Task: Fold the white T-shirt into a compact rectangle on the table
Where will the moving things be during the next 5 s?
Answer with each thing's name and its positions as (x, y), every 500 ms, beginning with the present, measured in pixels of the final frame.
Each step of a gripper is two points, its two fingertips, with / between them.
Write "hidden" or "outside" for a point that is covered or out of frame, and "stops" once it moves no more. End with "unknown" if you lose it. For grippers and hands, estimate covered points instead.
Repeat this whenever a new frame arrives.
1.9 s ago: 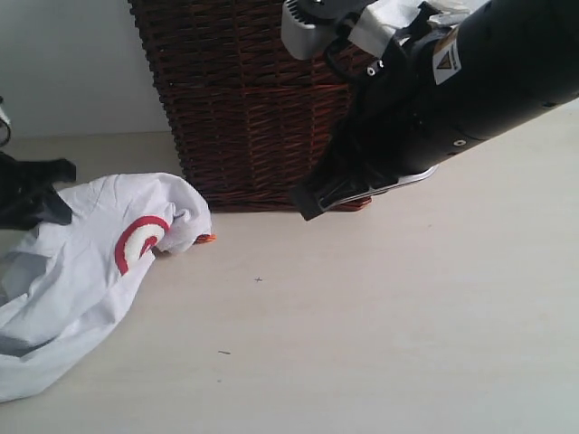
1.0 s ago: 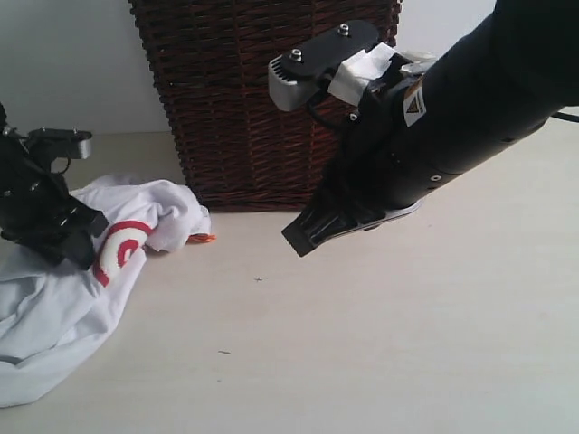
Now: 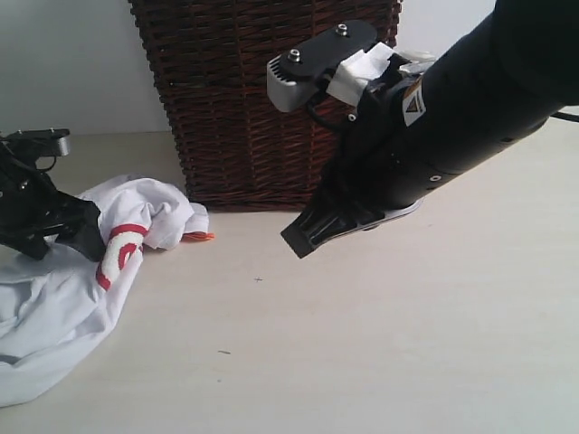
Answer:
white T-shirt with red lettering: (76, 282) (122, 327) (176, 362) (174, 360) (172, 358) (179, 360) (235, 348) (257, 348) (251, 346) (249, 347) (246, 349)
robot's left gripper: (43, 253)/(99, 256) (95, 330)/(97, 331) (149, 323)/(150, 327) (148, 273)/(167, 301) (150, 273)/(167, 296) (149, 272)/(165, 296) (157, 237)/(170, 264) (156, 209)/(171, 237) (166, 208)/(182, 233) (172, 205)/(189, 228) (174, 202)/(191, 225)
robot's right gripper: (318, 218)/(318, 218) (316, 219)/(316, 218) (323, 273)/(346, 248) (313, 378)/(337, 338) (314, 355)/(316, 353) (345, 372)/(346, 370) (329, 237)/(331, 234) (398, 185)/(439, 162) (424, 340)/(467, 313) (482, 376)/(485, 375) outside

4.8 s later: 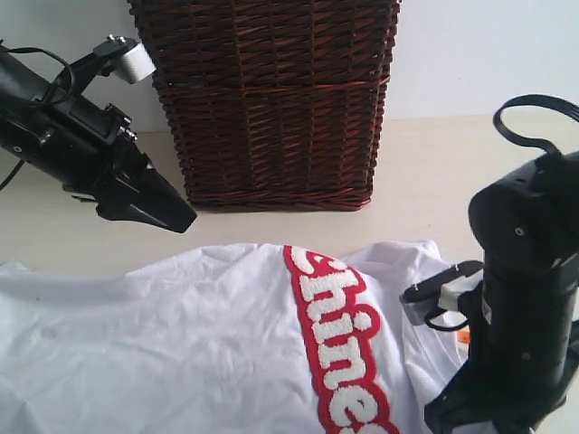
white T-shirt with red lettering: (249, 348) (243, 351) (237, 354) (231, 356) (222, 363) (222, 363) (218, 363) (187, 366) (109, 389) stops
robot's left gripper: (173, 203)/(191, 226) (186, 210)/(203, 236) (182, 293)/(187, 308) (152, 358)/(153, 358) (144, 333)/(159, 365) (140, 336)/(157, 371) (146, 337)/(164, 371) (106, 253)/(134, 281) (67, 226)/(105, 244) (69, 229)/(108, 247) (68, 234)/(107, 251)
robot's right gripper: outside outside outside/(523, 432) (413, 314)/(427, 305) (399, 352)/(403, 349) (407, 344)/(442, 323) (412, 324)/(414, 322) (345, 410)/(347, 407) outside outside/(300, 421) (315, 360)/(356, 313)

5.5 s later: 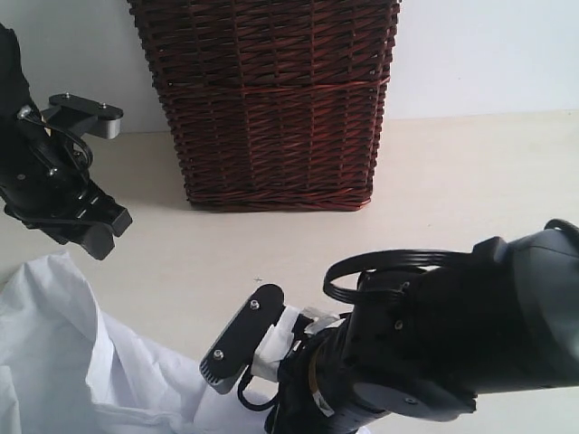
white T-shirt with red lettering: (113, 387) (113, 387) (148, 379) (185, 372) (205, 368) (230, 365) (258, 362) (291, 345) (327, 321) (318, 322) (293, 332)
robot's left gripper: (69, 236)/(108, 253) (70, 234)/(108, 251) (70, 234)/(108, 251) (70, 234)/(109, 251) (124, 256)/(154, 272) (145, 331)/(155, 338) (127, 347)/(128, 348) (146, 423)/(147, 423) outside outside (135, 256)/(136, 257)
robot's right gripper: outside/(306, 398) (292, 416)/(293, 415) (283, 366)/(284, 365) (288, 323)/(289, 322) (289, 306)/(289, 304) (292, 298)/(293, 296) (339, 266)/(340, 265) (365, 234)/(366, 233) (447, 101)/(449, 100) (410, 114)/(435, 93) (405, 266)/(405, 266)

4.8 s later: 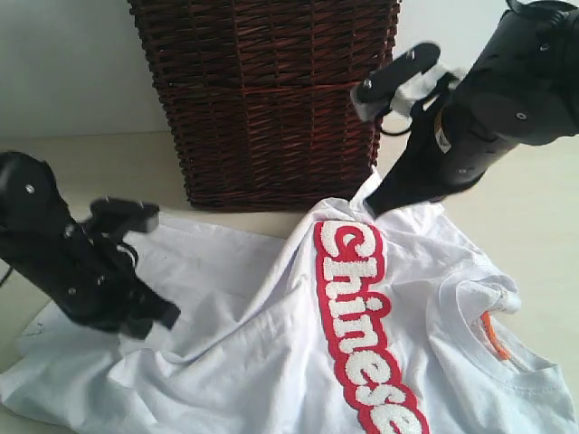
white T-shirt with red lettering: (294, 333) (292, 331) (291, 330) (289, 330) (289, 330) (294, 328) (304, 326) (308, 325) stops
robot's left gripper: (148, 331)/(149, 331) (158, 237)/(158, 237) (94, 271)/(94, 271) (59, 298)/(59, 298) (89, 240)/(90, 240) (92, 205)/(92, 205) (93, 177)/(93, 176) stops
robot's right gripper: (413, 195)/(420, 191) (411, 314)/(411, 314) (475, 321)/(476, 321) (468, 368)/(468, 368) (443, 207)/(443, 207) (452, 250)/(452, 250) (491, 257)/(491, 257) (455, 186)/(477, 186) (447, 215)/(448, 215) (441, 192)/(441, 192) (488, 167)/(488, 167)

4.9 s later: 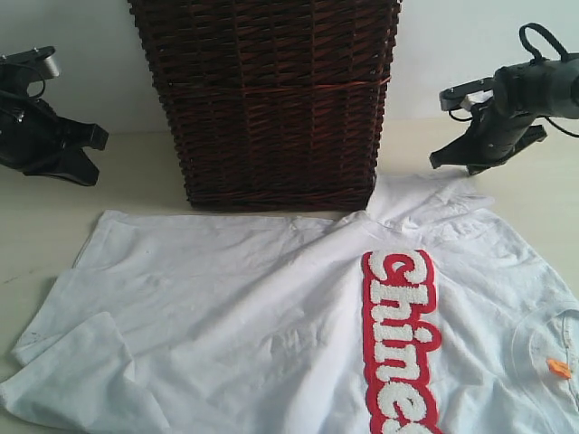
white T-shirt with red lettering: (309, 322) (309, 322) (318, 320) (327, 318) (345, 314) (355, 313) (363, 311) stops
robot's left gripper: (92, 179)/(93, 179) (93, 180)/(94, 180) (94, 183)/(94, 183) (96, 189)/(97, 189) (97, 189)/(97, 189) (96, 186)/(96, 186) (88, 176)/(88, 176) (164, 265)/(164, 265) (163, 301)/(191, 332) (160, 343)/(160, 344) (157, 286)/(191, 313)
robot's right gripper: (477, 172)/(477, 172) (462, 138)/(463, 138) (496, 117)/(496, 117) (507, 273)/(507, 273) outside (511, 182)/(512, 182) (479, 191)/(480, 191) (464, 133)/(465, 133) (473, 115)/(474, 115) (487, 132)/(487, 132) (493, 150)/(493, 150)

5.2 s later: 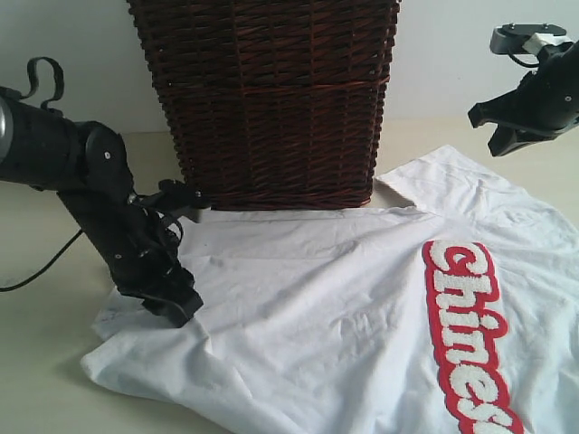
white T-shirt with red lettering: (365, 309) (365, 309) (365, 309) (363, 310) (356, 314) (352, 316) (343, 318) (330, 320) (319, 319) (308, 319) (304, 318)
robot's left gripper: (165, 303)/(189, 323) (172, 308)/(179, 315) (162, 307)/(178, 324) (149, 311)/(149, 312) (54, 432)/(55, 432) outside (156, 238)/(161, 240) (149, 249)/(150, 249) (114, 233)/(127, 233) (223, 199)/(240, 220) outside
robot's right gripper: (493, 151)/(493, 151) (492, 147)/(493, 147) (492, 146)/(493, 146) (492, 146)/(493, 146) (485, 142)/(485, 142) (481, 142)/(481, 142) (466, 177)/(466, 177) (464, 191)/(464, 191) (458, 156)/(458, 156) (482, 36)/(483, 36) outside

